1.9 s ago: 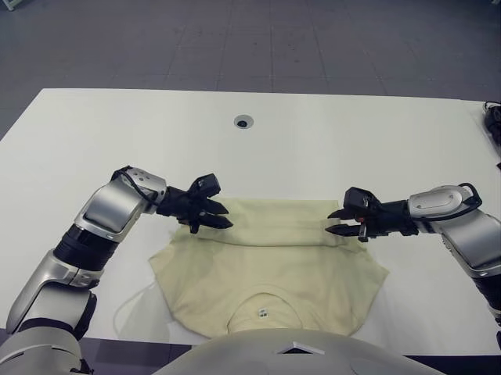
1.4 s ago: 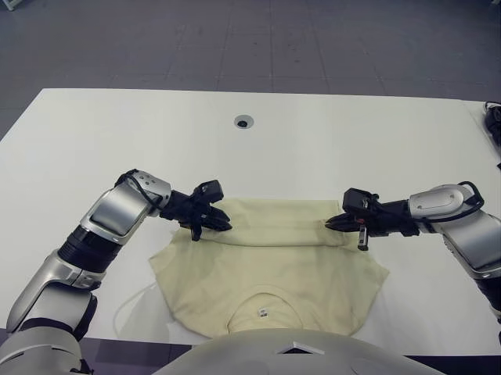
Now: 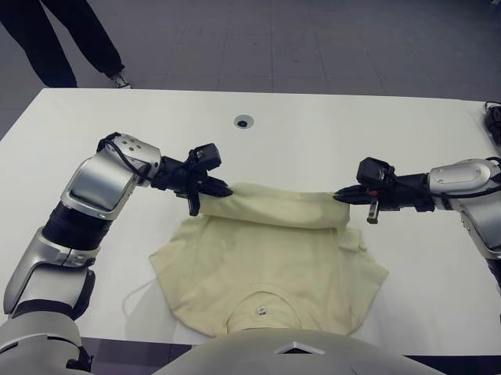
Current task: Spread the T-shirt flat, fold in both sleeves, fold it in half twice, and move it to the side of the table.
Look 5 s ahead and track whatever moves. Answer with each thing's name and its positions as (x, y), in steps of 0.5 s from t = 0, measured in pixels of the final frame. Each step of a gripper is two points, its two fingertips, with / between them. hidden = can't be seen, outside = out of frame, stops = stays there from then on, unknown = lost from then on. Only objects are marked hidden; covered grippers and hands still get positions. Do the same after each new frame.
pale yellow T-shirt: (268, 265) (267, 245) (261, 240) (261, 231) (261, 221) (261, 216) stops
left gripper: (229, 187)/(233, 193) (227, 135)/(230, 138) (199, 87)/(211, 97) (184, 107)/(205, 124) (170, 127)/(199, 150) (161, 150)/(191, 174) (162, 179)/(180, 194) (163, 207)/(169, 213) (175, 214)/(179, 217) (194, 205)/(201, 210) (214, 197)/(223, 203)
right gripper: (334, 193)/(333, 198) (323, 137)/(321, 141) (327, 96)/(315, 109) (325, 111)/(310, 134) (324, 127)/(304, 160) (327, 138)/(302, 174) (337, 142)/(306, 170) (348, 147)/(309, 167) (353, 149)/(312, 166) stops

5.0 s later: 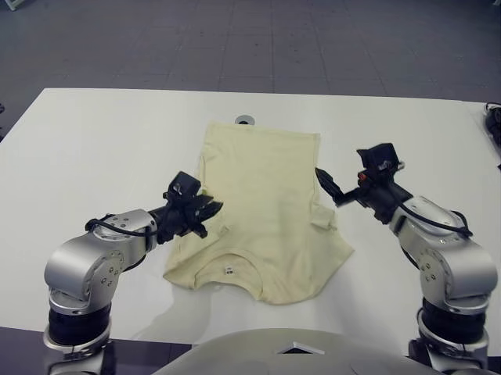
pale yellow T-shirt: (258, 215) (258, 215) (258, 215) (257, 215) (255, 214) (254, 213) (254, 213) (254, 213) (254, 213) (257, 211) (266, 206)
left gripper: (214, 197)/(223, 203) (166, 150)/(194, 148) (150, 149)/(190, 145) (150, 157)/(190, 155) (150, 171)/(193, 177) (150, 186)/(196, 199) (167, 247)/(176, 293) (190, 260)/(190, 292) (198, 265)/(197, 280) (203, 254)/(203, 262) (211, 221)/(211, 229)
right gripper: (356, 150)/(315, 167) (362, 226)/(332, 236) (349, 247)/(332, 253) (342, 237)/(331, 242) (330, 214)/(318, 221) (318, 191)/(305, 200) (334, 251)/(336, 293) (311, 264)/(316, 300) (306, 269)/(309, 287) (312, 258)/(313, 265) (326, 221)/(325, 229)

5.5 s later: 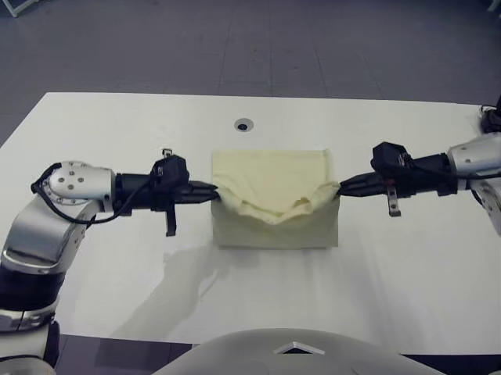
pale yellow T-shirt: (275, 200) (273, 191) (272, 187) (275, 197) (277, 208) (273, 214) (266, 216) (266, 216) (266, 216) (266, 216) (262, 225)
left gripper: (218, 187)/(220, 196) (218, 156)/(221, 163) (218, 132)/(223, 139) (227, 136)/(228, 156) (235, 140)/(233, 174) (222, 153)/(226, 194) (202, 175)/(215, 217) (215, 204)/(218, 239) (227, 234)/(222, 261) (228, 251)/(226, 258) (229, 271)/(228, 277)
right gripper: (339, 184)/(337, 193) (332, 158)/(329, 165) (323, 141)/(321, 150) (311, 163)/(317, 183) (298, 185)/(312, 216) (296, 195)/(304, 237) (299, 202)/(297, 251) (301, 226)/(305, 273) (304, 250)/(314, 296) (300, 251)/(307, 273) (303, 256)/(309, 268)

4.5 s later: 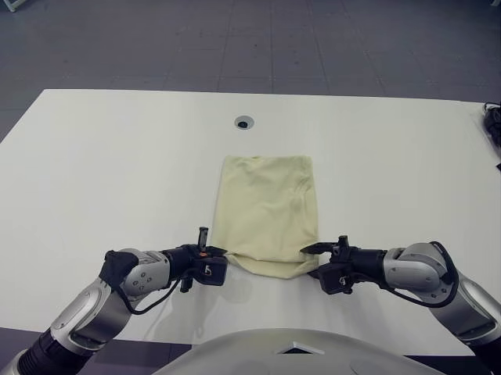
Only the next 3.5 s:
pale yellow T-shirt: (266, 216) (262, 225) (258, 225) (256, 212) (249, 195) (248, 195) (301, 225) (324, 219)
left gripper: (228, 251)/(226, 258) (229, 271)/(228, 277) (226, 266)/(226, 273) (216, 217)/(217, 224) (204, 164)/(207, 173) (174, 119)/(193, 141) (144, 115)/(178, 145) (111, 92)/(163, 104)
right gripper: (300, 251)/(307, 273) (303, 256)/(309, 268) (308, 239)/(312, 246) (298, 191)/(299, 198) (283, 150)/(281, 160) (268, 164)/(265, 188) (312, 176)/(310, 221) (320, 185)/(307, 220)

